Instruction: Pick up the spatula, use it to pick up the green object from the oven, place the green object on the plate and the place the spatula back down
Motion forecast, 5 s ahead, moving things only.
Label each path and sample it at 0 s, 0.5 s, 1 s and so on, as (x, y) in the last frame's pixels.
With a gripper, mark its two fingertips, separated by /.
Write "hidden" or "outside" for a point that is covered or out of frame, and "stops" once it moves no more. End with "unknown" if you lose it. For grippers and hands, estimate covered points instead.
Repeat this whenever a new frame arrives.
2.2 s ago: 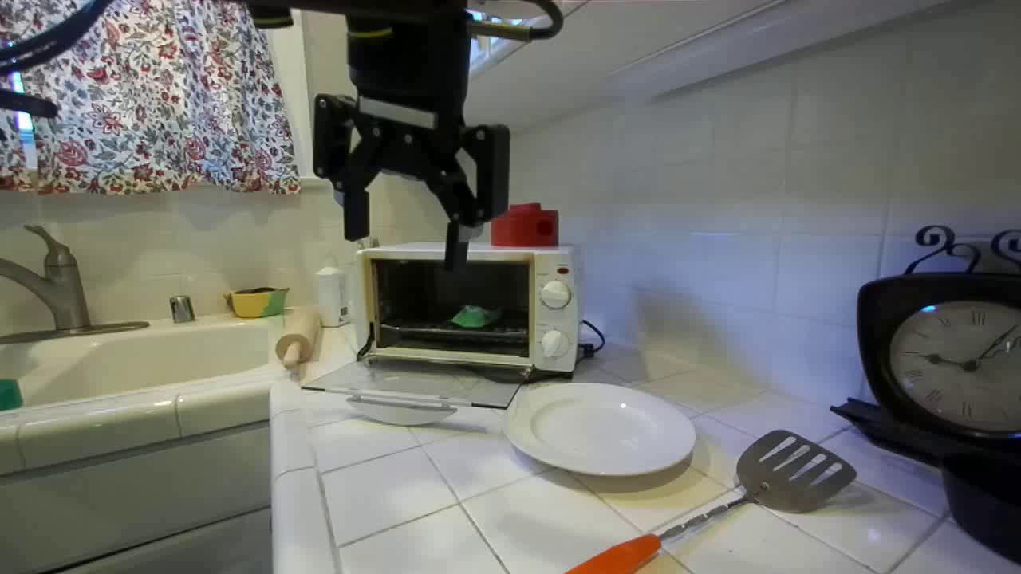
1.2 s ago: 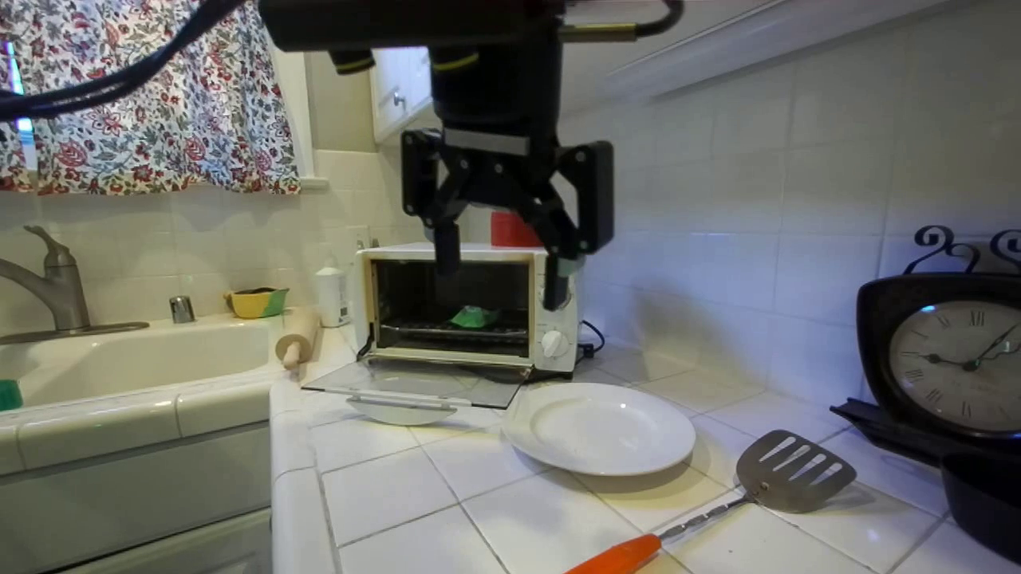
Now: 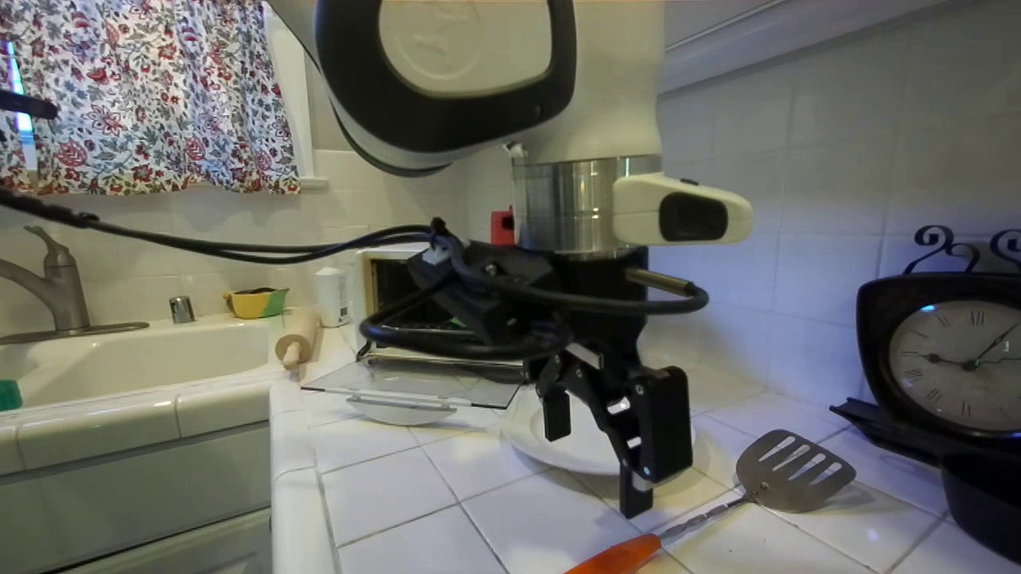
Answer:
metal spatula with orange handle: (713, 512) (713, 512) (713, 512) (713, 512) (713, 512) (698, 511) (690, 510) (685, 509) (697, 524) (659, 487) (613, 442)
gripper: (635, 511)/(562, 443) (630, 538)/(556, 461) outside/(552, 494) outside/(562, 525) outside/(569, 546) outside/(593, 568) outside/(581, 565) outside outside outside (590, 528)/(554, 523)

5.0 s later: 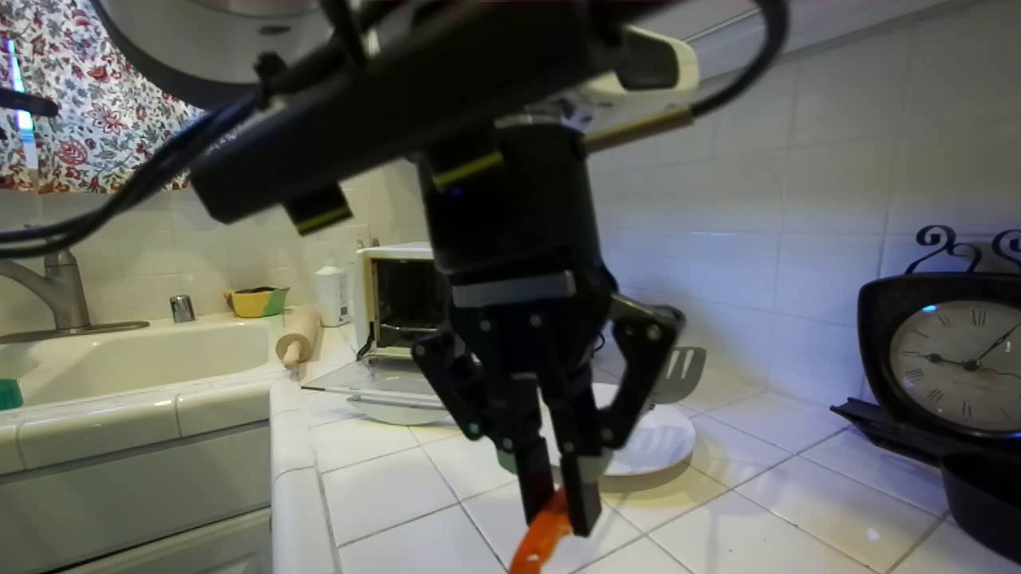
metal spatula with orange handle: (613, 442) (503, 392) (394, 349) (412, 337) (448, 330) (450, 333) (450, 333) (446, 336) (446, 331) stops
gripper: (590, 528)/(554, 523) (416, 413)/(384, 414) (335, 353)/(304, 356) (391, 310)/(366, 315) (433, 321)/(412, 324) (435, 325)/(417, 327) (435, 325)/(417, 327) (430, 328)/(412, 331) (430, 321)/(412, 324) (433, 321)/(416, 323) (433, 315)/(416, 316)

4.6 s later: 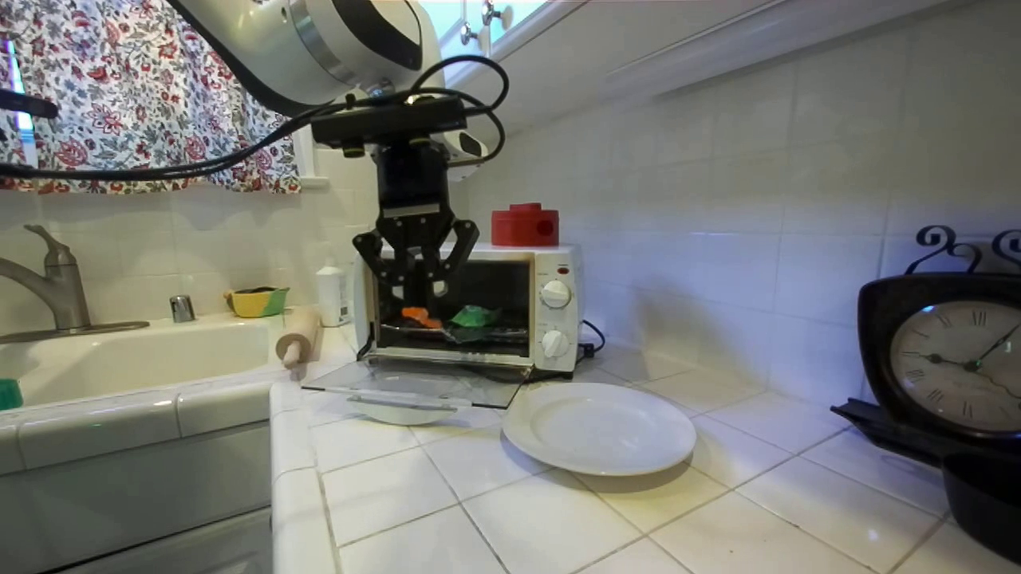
gripper: (433, 319)/(416, 322) (434, 314)/(417, 316) (437, 313)/(421, 314) (434, 309)/(417, 310) (427, 297)/(410, 298) (434, 297)/(418, 298) (441, 301)/(426, 302) (443, 300)/(428, 300) (440, 300)/(425, 301) stops

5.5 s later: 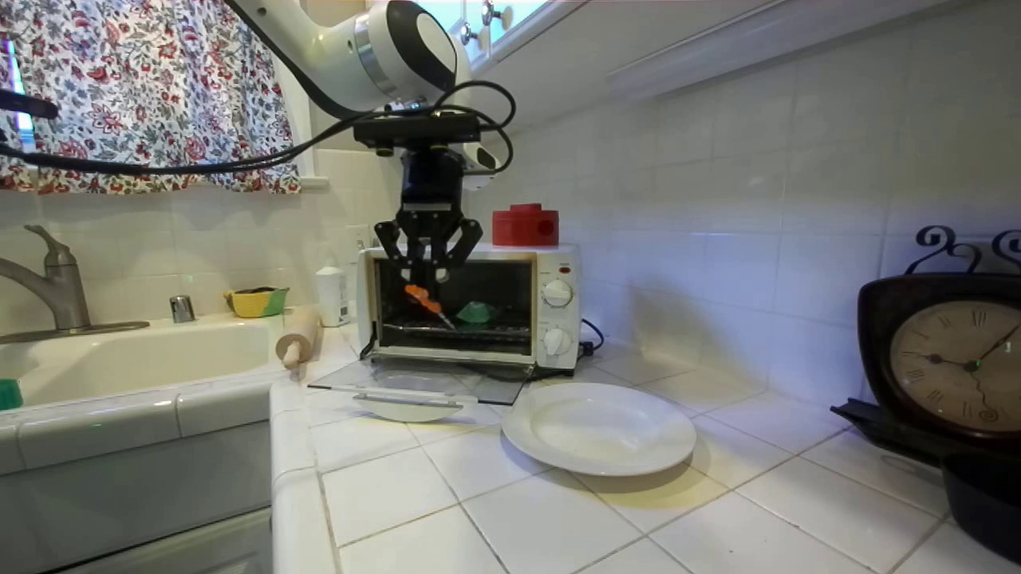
metal spatula with orange handle: (448, 320) (446, 320) (442, 317) (442, 317) (447, 317) (452, 316) (454, 315) (460, 316) (468, 316) stops
green packet: (475, 312) (475, 312) (475, 312) (475, 312) (477, 312) (479, 311) (481, 310) (484, 308) (490, 305) stops
gripper: (433, 301)/(418, 302) (431, 301)/(416, 302) (425, 294)/(409, 294) (425, 293)/(410, 293) (433, 284)/(418, 284) (437, 292)/(422, 292) (440, 291)/(425, 292) (448, 300)/(434, 301) (456, 307)/(443, 307) (461, 311)/(448, 312) (464, 315)/(452, 317)

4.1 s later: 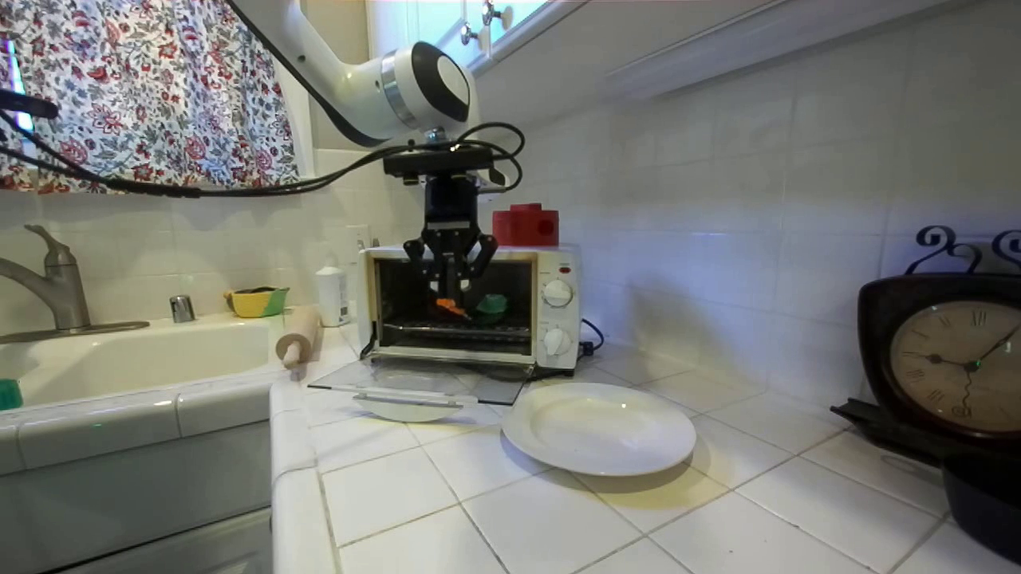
metal spatula with orange handle: (471, 316) (473, 316) (475, 316) (474, 316) (463, 316) (453, 317) (443, 317) (440, 330) (455, 357) (493, 377) (529, 397)
green packet: (491, 305) (493, 303) (494, 302) (492, 302) (484, 304) (477, 305) (473, 305) (481, 313) (512, 331) (567, 347) (616, 371)
gripper: (458, 309)/(446, 309) (461, 313)/(449, 314) (466, 316)/(454, 318) (470, 320)/(459, 321) (464, 321)/(452, 322) (444, 321)/(430, 323) (426, 316)/(411, 318) (414, 329)/(397, 330) (407, 369)/(388, 367) (445, 396)/(426, 390) (470, 413)/(452, 407)

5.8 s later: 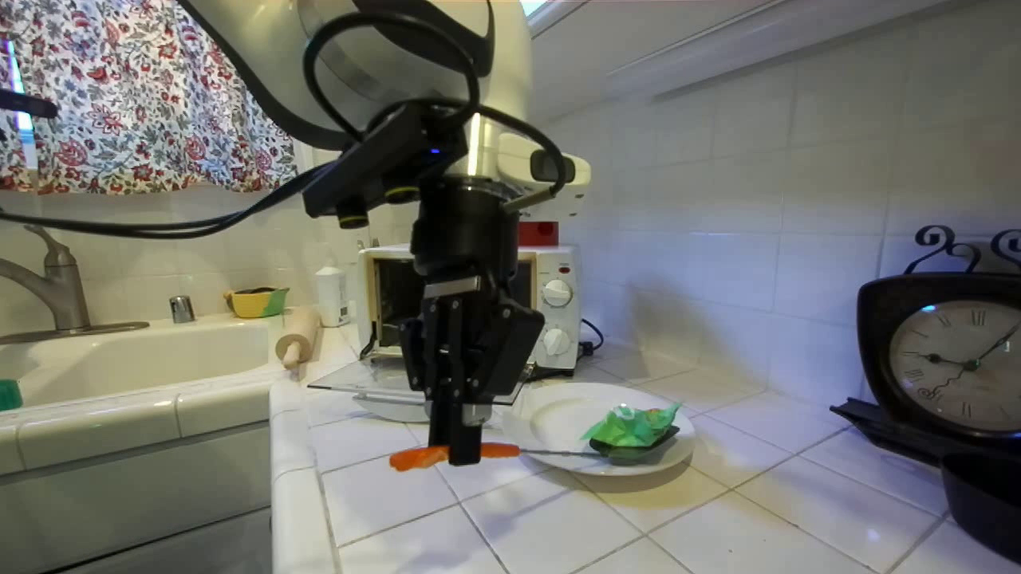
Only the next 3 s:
metal spatula with orange handle: (539, 453) (553, 433) (558, 427) (599, 439) (630, 457) (660, 475) (686, 491)
green packet: (630, 426) (624, 411) (592, 431) (592, 431) hidden hidden hidden
gripper: (466, 464)/(449, 460) (477, 437)/(461, 441) (477, 427)/(462, 435) (498, 448)/(482, 448) (577, 513)/(560, 504) (598, 552)/(581, 541) (620, 550)/(583, 530)

